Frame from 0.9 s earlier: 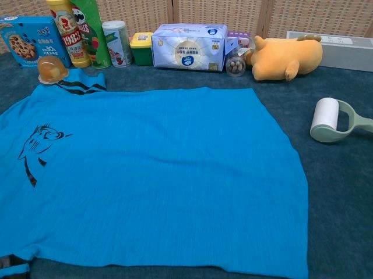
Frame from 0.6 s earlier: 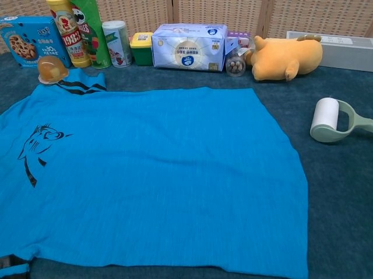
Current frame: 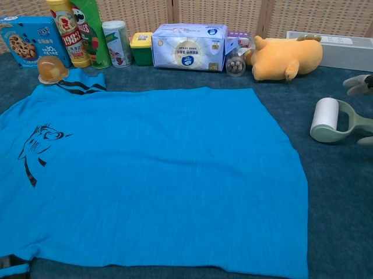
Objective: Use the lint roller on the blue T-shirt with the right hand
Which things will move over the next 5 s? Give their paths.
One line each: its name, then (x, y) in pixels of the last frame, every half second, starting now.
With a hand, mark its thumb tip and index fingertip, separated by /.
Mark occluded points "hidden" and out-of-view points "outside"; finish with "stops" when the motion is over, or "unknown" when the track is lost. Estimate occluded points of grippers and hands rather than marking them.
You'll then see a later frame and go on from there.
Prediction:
green lint roller: (345, 121) (345, 121) (347, 116) (339, 107) (317, 95) (271, 87) (234, 96) (215, 103) (206, 112) (223, 116) (246, 112)
right robot hand: (358, 141)/(344, 84) (371, 151)/(356, 110) (372, 127)/(361, 113) (362, 117)/(353, 103) (336, 101)/(326, 87) (286, 86)/(271, 72) (248, 88)/(227, 77) (226, 94)/(210, 84) (216, 104)/(203, 95) (237, 109)/(220, 98) (264, 104)/(243, 94)

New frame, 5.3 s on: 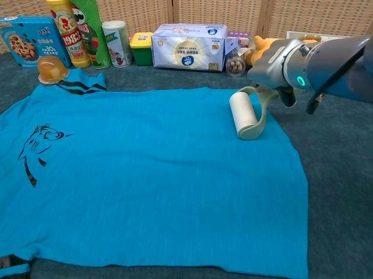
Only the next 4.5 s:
green lint roller: (260, 108) (238, 113) (214, 119) (188, 125) (184, 127) (218, 123) (260, 110) (291, 91) (313, 98) (318, 108)
right robot hand: (280, 100)/(256, 91) (255, 104)/(234, 95) (227, 109)/(207, 100) (197, 115)/(180, 106) (191, 116)/(174, 108) (230, 111)/(210, 102) (276, 98)/(255, 90) (308, 82)/(287, 74) (332, 91)/(309, 81) (360, 91)/(327, 82)

